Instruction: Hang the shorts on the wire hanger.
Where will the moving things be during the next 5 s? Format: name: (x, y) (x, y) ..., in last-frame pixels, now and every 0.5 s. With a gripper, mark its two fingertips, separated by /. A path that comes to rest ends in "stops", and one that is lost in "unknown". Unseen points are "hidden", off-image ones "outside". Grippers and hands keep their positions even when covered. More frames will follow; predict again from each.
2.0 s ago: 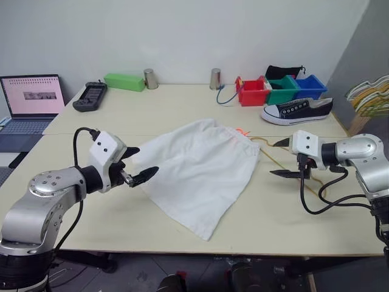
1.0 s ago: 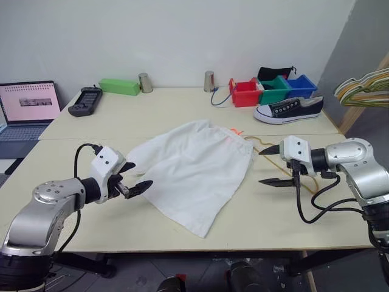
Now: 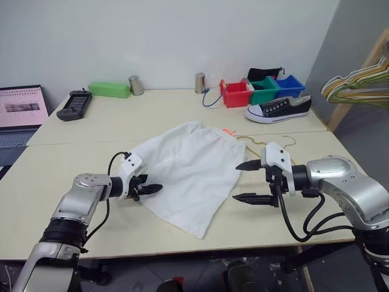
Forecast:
white shorts with orange drawstring: (187, 173) (181, 173) (162, 156) (157, 158) (169, 155) (171, 154) (173, 154) (176, 154) (194, 170) (195, 176) (193, 177)
yellow wire hanger: (274, 155) (265, 153) (258, 152) (254, 151) (266, 153) (271, 155) (274, 157) (276, 157) (287, 163) stops
left gripper: (148, 176)/(163, 186) (150, 182)/(152, 184) (150, 148)/(151, 151) (137, 150)/(137, 158) (144, 151)/(156, 174) (165, 163)/(179, 186) (171, 169)/(186, 192) (166, 174)/(180, 197) (157, 194)/(167, 220) (146, 202)/(151, 230) (144, 198)/(148, 221)
right gripper: (235, 168)/(232, 196) (237, 165)/(233, 194) (239, 162)/(235, 191) (235, 150)/(230, 176) (222, 139)/(222, 162) (225, 147)/(223, 163) (227, 156)/(226, 163) (232, 160)/(232, 164) (253, 201)/(253, 204) (247, 216)/(247, 220) (245, 219)/(246, 222)

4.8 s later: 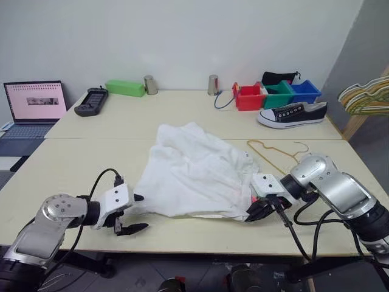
white shorts with orange drawstring: (193, 176) (194, 177) (194, 177) (194, 184) (187, 178) (183, 168) (185, 162) (186, 156) (189, 174) (190, 184) (191, 186)
yellow wire hanger: (288, 161) (288, 161) (288, 161) (290, 162) (281, 161) (274, 159) (272, 158) (270, 156) (273, 157) stops
left gripper: (145, 198)/(149, 225) (144, 199)/(146, 215) (142, 199)/(143, 205) (140, 221)/(141, 227) (139, 181)/(140, 186) (136, 154)/(137, 157) (132, 170)/(132, 173) (127, 186)/(128, 189) (125, 209)/(125, 213) (122, 220)/(122, 224) (124, 221)/(124, 226)
right gripper: (245, 218)/(246, 221) (245, 219)/(246, 222) (245, 220)/(246, 223) (245, 219)/(246, 222) (233, 177)/(234, 180) (224, 157)/(225, 161) (224, 171)/(224, 175) (223, 186)/(224, 189) (234, 210)/(235, 215) (239, 222)/(243, 232) (238, 213)/(248, 235)

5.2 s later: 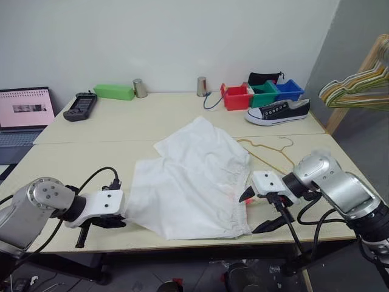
white shorts with orange drawstring: (191, 187) (190, 187) (189, 187) (179, 191) (172, 193) stops
yellow wire hanger: (274, 157) (270, 156) (270, 156) (263, 153) (253, 152) (252, 155) (256, 127) (235, 113) (207, 107) (196, 110) (198, 118)
left gripper: (126, 219)/(126, 224) (129, 219)/(129, 226) (135, 207)/(128, 237) (200, 153)/(211, 178) (210, 156)/(220, 181) (207, 155)/(217, 179) (200, 139)/(212, 162) (178, 120)/(190, 141) (164, 120)/(172, 141) (167, 132)/(171, 155) (166, 134)/(170, 155)
right gripper: (238, 202)/(252, 233) (238, 189)/(246, 217) (266, 155)/(258, 173) (290, 151)/(283, 165) (290, 161)/(281, 170) (283, 164)/(281, 167) (289, 138)/(289, 142) (274, 116)/(274, 120) (256, 100)/(256, 104) (246, 100)/(246, 103) (245, 106)/(245, 110)

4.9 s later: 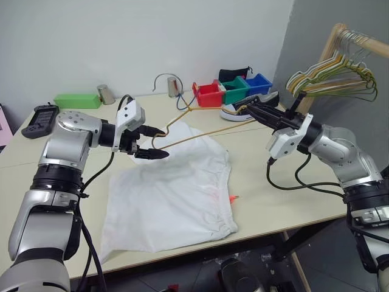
yellow wire hanger: (199, 118) (195, 119) (192, 120) (194, 121) (194, 121) (193, 121) (194, 122) (195, 122) (206, 133) (211, 136) (211, 138)
left gripper: (166, 134)/(170, 155) (166, 135)/(170, 156) (165, 135)/(170, 158) (164, 136)/(168, 159) (164, 136)/(168, 159) (167, 142)/(169, 156) (169, 148)/(169, 152) (167, 144)/(167, 147) (173, 139)/(173, 143) (181, 136)/(181, 142) (183, 134)/(183, 145)
right gripper: (246, 106)/(246, 109) (243, 106)/(243, 110) (241, 106)/(241, 110) (243, 108)/(243, 112) (243, 108)/(243, 112) (243, 108)/(243, 111) (243, 107)/(243, 110) (243, 123)/(241, 138) (250, 118)/(242, 144) (250, 124)/(245, 146) (249, 131)/(246, 145)

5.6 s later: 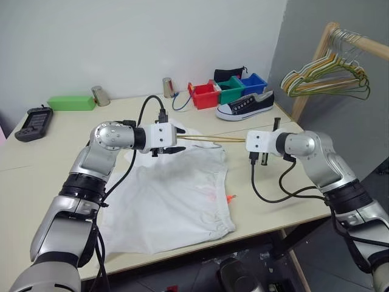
white shorts with orange drawstring: (168, 195) (171, 193) (171, 193) (172, 192) (172, 191) (178, 189) (182, 188) (183, 185) (185, 182) stops
yellow wire hanger: (210, 139) (252, 168) (284, 203) (275, 209) (267, 204) (268, 216) (262, 212) (260, 203) (259, 194) (260, 190) (258, 181)
left gripper: (185, 131)/(186, 148) (180, 128)/(187, 155) (180, 158)/(188, 185) (179, 158)/(188, 185) (179, 157)/(187, 184) (175, 158)/(184, 185) (174, 158)/(182, 184) (174, 155)/(182, 182) (174, 153)/(182, 180) stops
right gripper: (248, 139)/(248, 143) (282, 190)/(281, 194) (305, 252)/(304, 256) (288, 263)/(288, 267) (282, 256)/(282, 260) (284, 267)/(284, 271) (269, 261)/(270, 265) (263, 249)/(263, 252) (256, 236)/(256, 239) (257, 232)/(257, 235) (255, 221)/(255, 223)

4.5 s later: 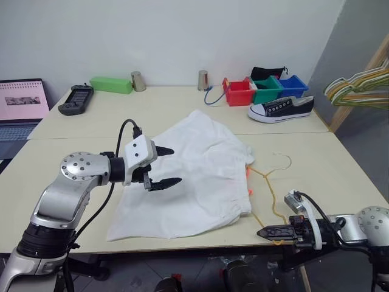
white shorts with orange drawstring: (186, 181) (186, 180) (186, 179) (189, 177) (188, 174) (186, 173) (188, 165) (182, 167) (176, 169) (171, 172) (170, 175)
yellow wire hanger: (260, 190) (258, 181) (253, 181) (259, 169) (259, 155) (257, 153) (243, 126) (214, 122) (202, 123) stops
left gripper: (174, 151)/(182, 179) (174, 151)/(182, 179) (174, 153)/(182, 179) (174, 153)/(182, 180) (175, 151)/(182, 178) (176, 151)/(183, 178) (168, 114)/(177, 144) (162, 73)/(170, 105) (175, 100)/(172, 128) (171, 111)/(172, 122) (171, 120)/(170, 124)
right gripper: (257, 232)/(257, 235) (255, 221)/(255, 223) (247, 215)/(247, 217) (249, 200)/(249, 202) (250, 187)/(250, 190) (245, 180)/(245, 182) (244, 155)/(244, 158) (238, 147)/(237, 149) (233, 142)/(232, 144) (233, 141)/(233, 144) (238, 139)/(237, 142)

